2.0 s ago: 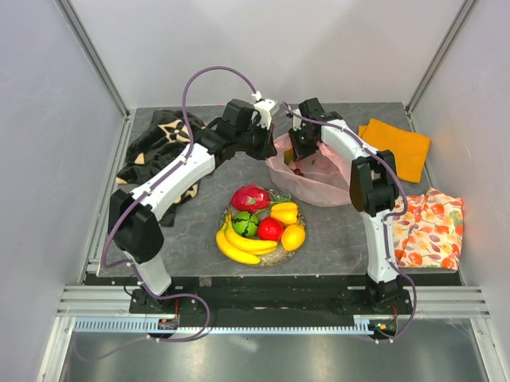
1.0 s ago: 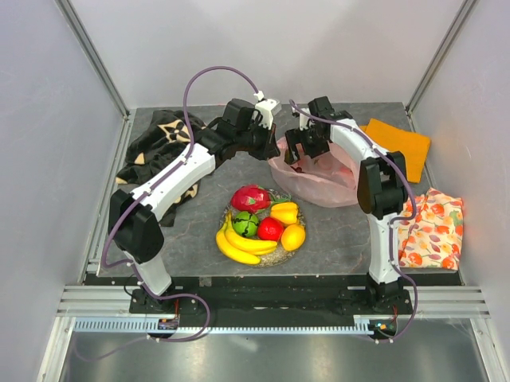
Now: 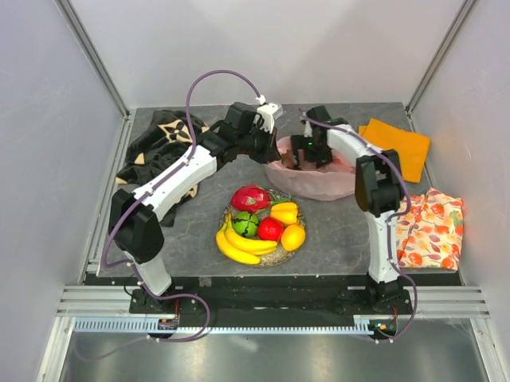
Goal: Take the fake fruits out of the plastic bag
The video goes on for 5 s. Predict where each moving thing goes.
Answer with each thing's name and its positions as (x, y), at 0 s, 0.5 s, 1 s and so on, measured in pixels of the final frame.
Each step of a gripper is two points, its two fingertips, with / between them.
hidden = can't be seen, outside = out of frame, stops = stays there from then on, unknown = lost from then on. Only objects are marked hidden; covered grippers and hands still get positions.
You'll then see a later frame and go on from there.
pink plastic bag: (313, 170) (346, 179) (353, 156) (318, 164) (316, 181) (318, 163) (318, 159) (324, 156) (335, 148) (328, 175) (331, 173)
green and orange mango: (288, 159) (312, 158) (325, 128) hidden hidden hidden hidden hidden hidden hidden (302, 166)
bunch of dark red grapes: (298, 168) (322, 176) hidden hidden (335, 183) hidden hidden hidden hidden hidden (327, 166)
robot's left gripper: (280, 158)/(280, 158) (289, 164)/(289, 164) (320, 94)/(320, 94) (337, 125)/(337, 125) (266, 148)/(266, 148) (297, 107)/(297, 107) (306, 122)/(306, 122) (294, 96)/(294, 96) (286, 103)/(286, 103) (278, 157)/(278, 157) (282, 137)/(282, 137)
robot's right gripper: (296, 168)/(318, 167) (323, 176)/(346, 170) (326, 148)/(348, 145) (326, 157)/(347, 153) (340, 206)/(361, 198) (339, 162)/(362, 154) (347, 151)/(372, 145) (355, 138)/(381, 134) (368, 124)/(395, 123) (341, 205)/(365, 196) (338, 200)/(358, 185)

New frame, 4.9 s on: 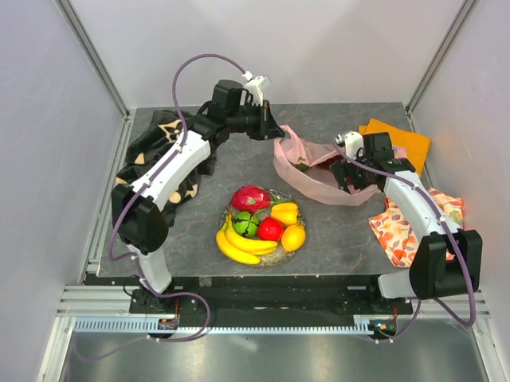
pink plastic bag: (332, 171) (328, 179) (325, 176) (324, 173) (324, 173) (321, 169) (317, 167) (317, 167) (316, 170) (313, 179) (314, 178)
bunch of dark red grapes: (327, 166) hidden hidden (341, 169) (343, 170) (331, 166) (325, 166) (327, 167) (328, 169) hidden (325, 168)
robot's left gripper: (284, 134)/(284, 134) (282, 161)/(282, 161) (277, 148)/(277, 148) (282, 138)/(282, 138) (279, 135)/(279, 135) (280, 135)/(280, 135) (282, 141)/(282, 141) (280, 138)/(280, 138) (279, 132)/(279, 132) (272, 147)/(272, 147) (272, 147)/(272, 147)
robot's right gripper: (340, 189)/(362, 176) (335, 214)/(353, 196) (321, 178)/(337, 164) (306, 169)/(322, 159) (300, 177)/(311, 173) (291, 158)/(312, 154) (290, 166)/(309, 162) (311, 162)/(316, 160) (324, 182)/(327, 179) (322, 217)/(334, 204) (300, 176)/(313, 167)

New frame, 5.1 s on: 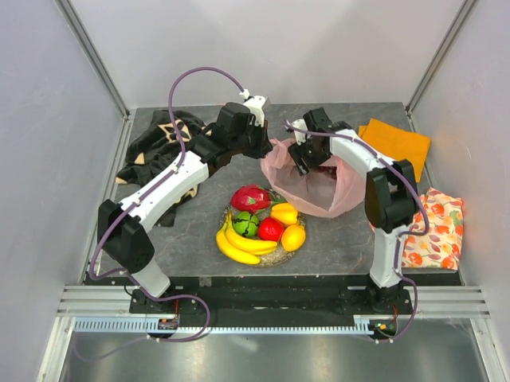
pink plastic bag: (314, 177) (312, 175) (313, 174) (314, 175) (313, 177) (311, 176) (309, 174) (312, 174) (319, 171) (321, 166) (318, 161)
green and orange mango: hidden (301, 162) (299, 157) (299, 157) (299, 159) (299, 159) (298, 157) (301, 157) (319, 164) (319, 176) (280, 198)
robot's left gripper: (272, 148)/(272, 148) (271, 147)/(271, 147) (272, 148)/(272, 148) (272, 147)/(272, 147) (274, 148)/(274, 148) (274, 148)/(274, 148) (274, 148)/(274, 148) (274, 147)/(274, 147) (279, 136)/(279, 136) (282, 126)/(282, 126) (272, 120)/(272, 120)
robot's right gripper: (300, 174)/(312, 166) (293, 170)/(311, 159) (300, 143)/(322, 133) (295, 159)/(316, 148) (291, 174)/(311, 164) (289, 168)/(308, 158) (288, 163)/(306, 154) (298, 165)/(310, 159) (314, 183)/(323, 174) (330, 174)/(337, 159) (285, 205)/(285, 190)

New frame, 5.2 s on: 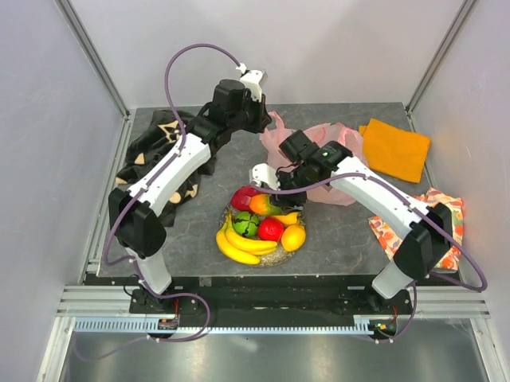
pink plastic bag: (317, 160) (319, 160) (320, 160) (320, 163) (319, 170) (318, 173) (317, 172) (318, 174) (319, 174) (319, 171) (316, 156)
bunch of dark red grapes: hidden (332, 158) (332, 159) (329, 164) (333, 171) (336, 175) (335, 175) (335, 177) (336, 177) (334, 173) (318, 155)
robot's left gripper: (271, 120)/(271, 120) (268, 119)/(268, 119) (270, 120)/(270, 120) (273, 122)/(273, 122) (276, 135)/(276, 135) (278, 136)/(278, 136) (278, 136)/(278, 136) (278, 137)/(278, 137) (278, 138)/(278, 138) (279, 140)/(279, 140) (283, 126)/(283, 126)
robot's right gripper: (283, 212)/(281, 197) (283, 214)/(281, 198) (287, 215)/(284, 189) (319, 148)/(331, 129) (340, 215)/(348, 198) (325, 181)/(334, 168) (326, 174)/(336, 159) (324, 190)/(332, 175) (334, 182)/(343, 167) (335, 177)/(336, 175) (321, 153)/(323, 151)

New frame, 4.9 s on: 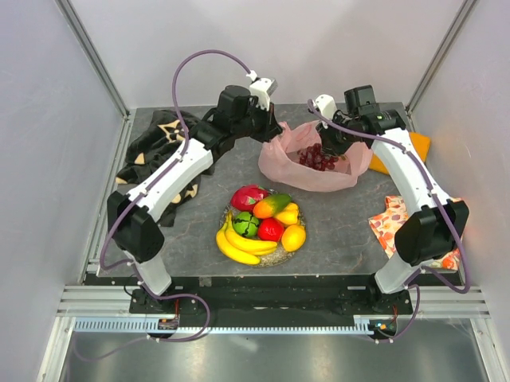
bunch of dark red grapes: (318, 158) (316, 141) (310, 134) (281, 186) (252, 212) (252, 217) stops
robot's left gripper: (282, 130)/(282, 130) (283, 118)/(283, 118) (257, 103)/(278, 114) (213, 103)/(236, 114) (191, 119)/(212, 129) (183, 123)/(205, 131) (185, 124)/(206, 131) (187, 124)/(207, 131) (191, 124)/(210, 130) (193, 122)/(212, 128) (184, 121)/(206, 128)
robot's right gripper: (322, 151)/(324, 150) (322, 123)/(323, 122) (320, 117)/(321, 115) (287, 167)/(288, 165) (255, 203)/(255, 201) (254, 211)/(254, 209) (255, 215)/(255, 213) (252, 209)/(253, 206) (252, 206)/(253, 198) (252, 203)/(255, 187) (286, 143)/(306, 120)

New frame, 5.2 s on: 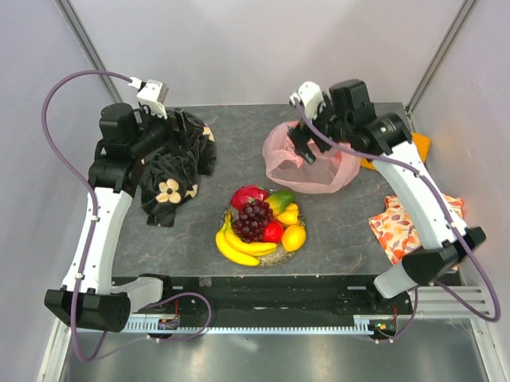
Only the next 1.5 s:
pink plastic bag: (312, 155) (312, 155) (310, 120) (308, 115)
robot's left gripper: (180, 121)/(202, 127) (169, 120)/(191, 125) (159, 124)/(181, 127) (162, 137)/(185, 141)
robot's right gripper: (295, 152)/(314, 129) (315, 226)/(328, 206) (307, 159)/(324, 146) (323, 171)/(346, 155)

